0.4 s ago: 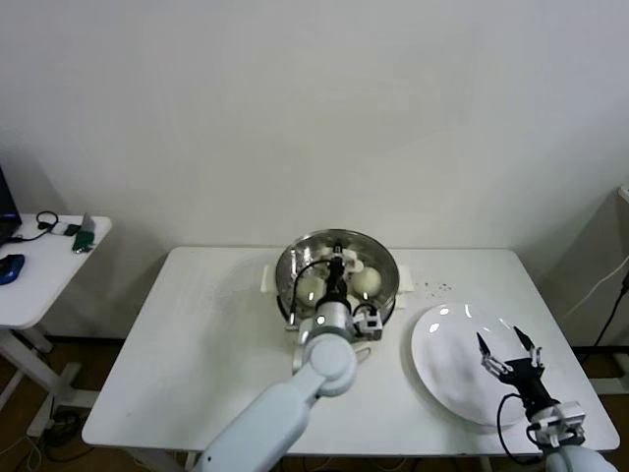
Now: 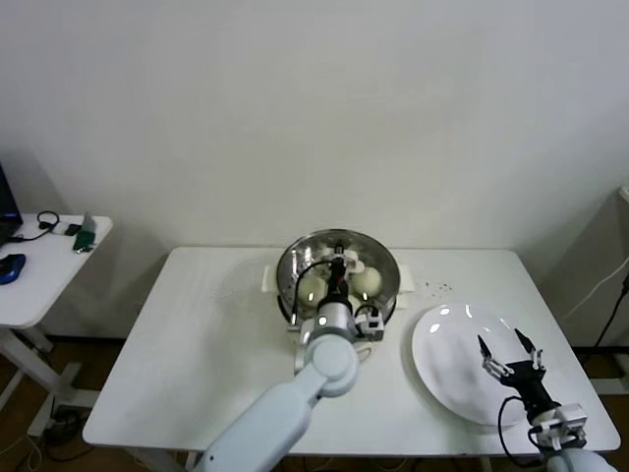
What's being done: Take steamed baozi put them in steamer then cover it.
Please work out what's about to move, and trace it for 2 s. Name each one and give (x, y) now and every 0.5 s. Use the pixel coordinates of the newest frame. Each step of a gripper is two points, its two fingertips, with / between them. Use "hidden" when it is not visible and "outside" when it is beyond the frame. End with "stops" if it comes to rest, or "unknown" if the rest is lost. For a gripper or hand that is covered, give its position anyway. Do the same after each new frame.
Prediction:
robot's left gripper: (342, 242)/(341, 244) (340, 236)/(340, 249) (329, 230)/(331, 259) (305, 238)/(314, 269) (208, 242)/(243, 266)

